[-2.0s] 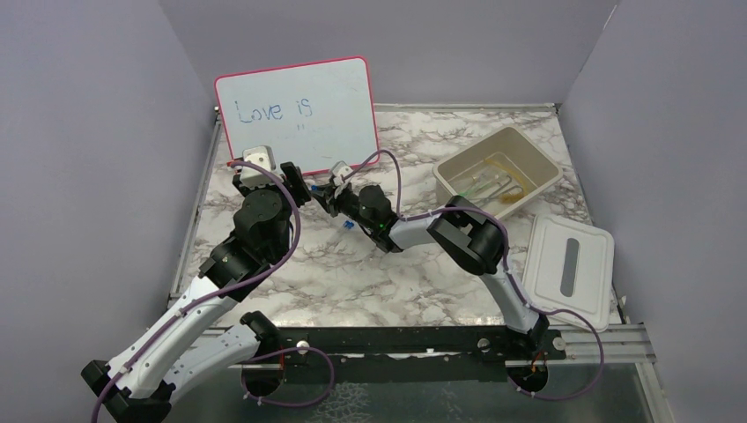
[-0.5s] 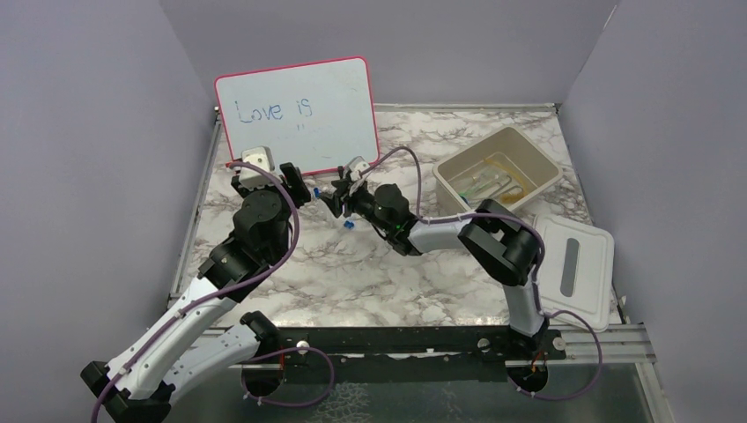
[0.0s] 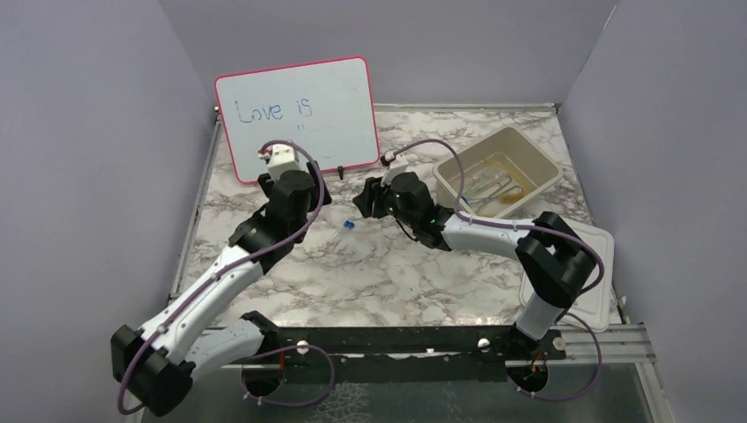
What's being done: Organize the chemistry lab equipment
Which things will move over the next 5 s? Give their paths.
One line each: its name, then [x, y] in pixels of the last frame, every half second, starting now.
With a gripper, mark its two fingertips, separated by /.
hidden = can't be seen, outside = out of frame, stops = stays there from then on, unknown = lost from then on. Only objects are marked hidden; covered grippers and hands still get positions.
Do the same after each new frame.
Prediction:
robot's left gripper: [291, 187]/[320, 180] [304, 181]/[323, 175] [314, 184]/[319, 183] [318, 188]/[321, 187] [319, 193]/[327, 191] [314, 192]/[331, 188] [317, 194]/[327, 191] [322, 197]/[330, 195] [315, 199]/[330, 195] stops
robot's right gripper: [354, 200]/[367, 196] [366, 234]/[375, 233] [366, 236]/[374, 234] [366, 236]/[374, 234] [366, 235]/[373, 234] [366, 235]/[373, 234] [366, 236]/[373, 234] [366, 236]/[373, 234] [363, 230]/[370, 229] stops

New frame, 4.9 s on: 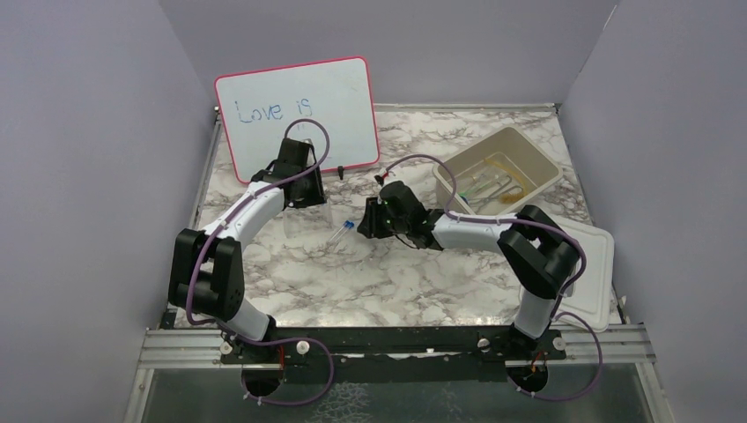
robot's left gripper: [316, 202]/[325, 200] [311, 197]/[329, 194] [305, 190]/[324, 186] [302, 198]/[322, 194] [302, 214]/[321, 210] [302, 219]/[321, 214] [303, 221]/[322, 217] stops
robot's right gripper: [359, 229]/[366, 227] [352, 222]/[360, 221] [347, 225]/[357, 223] [345, 225]/[353, 223] [348, 228]/[358, 225] [347, 229]/[358, 226] [347, 232]/[358, 229] [350, 238]/[364, 233] [347, 242]/[363, 237] [344, 236]/[360, 232] [352, 236]/[357, 234]

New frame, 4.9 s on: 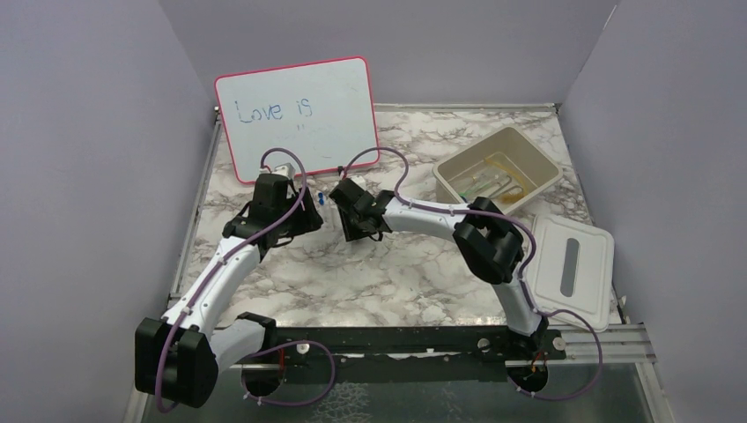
blue-capped test tube 2: [344, 233] [352, 231] [348, 209] [348, 205] [345, 198] [349, 199] [348, 200] [346, 195] [344, 190] [331, 202] [327, 207]
robot's left gripper: [303, 225]/[322, 220] [322, 236]/[338, 230] [353, 223]/[364, 220] [355, 212]/[356, 212] [356, 210]/[356, 210] [354, 210]/[354, 210] [354, 212]/[354, 212] [341, 206]/[353, 211] [279, 183]/[301, 179] [260, 187]/[281, 180] [264, 189]/[285, 182]
robot's right gripper: [349, 237]/[358, 234] [357, 235]/[360, 234] [347, 199]/[350, 199] [347, 198]/[350, 197] [345, 192]/[358, 191] [350, 193]/[359, 193] [348, 195]/[356, 195] [347, 190]/[349, 190] [343, 185]/[345, 184] [328, 200]/[330, 198] [322, 204]/[324, 202]

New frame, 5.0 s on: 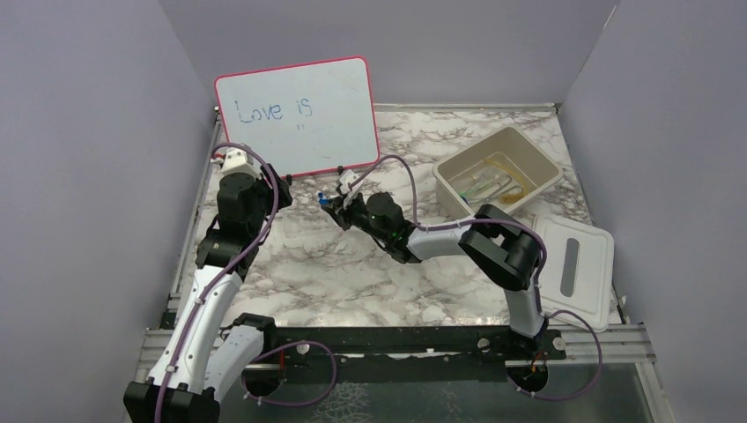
blue-capped test tube 3: [340, 231] [340, 231] [340, 231] [340, 231] [340, 231] [340, 231] [340, 231] [340, 232] [343, 236] [350, 240] [351, 241]
robot's left gripper: [264, 189]/[285, 182] [264, 190]/[286, 183] [264, 190]/[286, 183] [264, 190]/[286, 183] [265, 191]/[287, 183] [273, 196]/[295, 189] [273, 196]/[295, 190] [273, 196]/[295, 190] [273, 198]/[295, 192] [285, 208]/[306, 203] [321, 236]/[337, 232]
robot's right gripper: [322, 204]/[324, 202] [320, 205]/[322, 203] [321, 206]/[323, 204] [319, 211]/[327, 203] [325, 195]/[339, 188] [349, 219]/[360, 220] [344, 218]/[354, 218] [343, 225]/[353, 223] [341, 234]/[357, 228] [349, 239]/[364, 235] [359, 237]/[372, 235]

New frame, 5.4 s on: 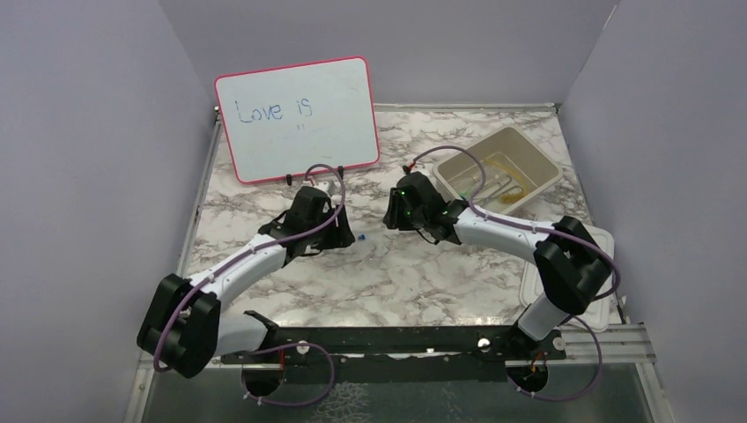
blue-capped test tube 3: [353, 241] hidden hidden hidden hidden [363, 226] [364, 220] [366, 219] [366, 215] [348, 211] [331, 209]
robot's left gripper: [336, 239]/[354, 238] [342, 233]/[361, 236] [350, 244]/[367, 248] [353, 253]/[356, 254] [354, 254]/[357, 255] [362, 235]/[365, 236] [363, 233]/[366, 234] [364, 233]/[366, 233] [356, 229]/[368, 233] [296, 195]/[317, 194] [272, 198]/[295, 192]
robot's right gripper: [385, 220]/[396, 220] [391, 226]/[401, 226] [394, 226]/[404, 227] [390, 225]/[399, 226] [385, 231]/[393, 232] [367, 227]/[377, 229] [365, 215]/[372, 216] [364, 218]/[370, 219] [363, 213]/[365, 213] [356, 203]/[358, 202] [324, 204]/[326, 202]

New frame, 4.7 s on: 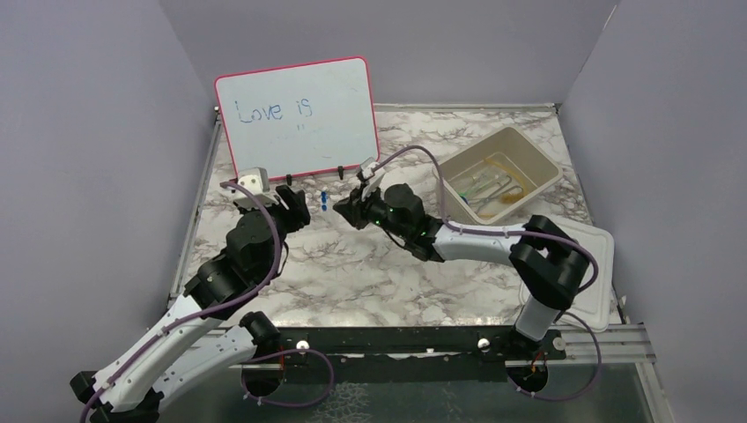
robot's left gripper: [279, 195]/[302, 191] [269, 200]/[293, 193] [269, 200]/[293, 193] [269, 200]/[294, 193] [269, 200]/[294, 193] [270, 200]/[294, 194] [270, 200]/[295, 194] [272, 202]/[307, 195] [322, 216]/[355, 223] [356, 221]/[385, 229] [373, 223]/[399, 232]
robot's right gripper: [336, 204]/[338, 202] [323, 204]/[325, 202] [322, 206]/[323, 203] [321, 208]/[323, 206] [321, 210]/[323, 208] [321, 214]/[323, 211] [320, 217]/[328, 208] [346, 191]/[361, 184] [479, 171]/[496, 179] [550, 208]/[556, 214] [528, 234]/[545, 253]

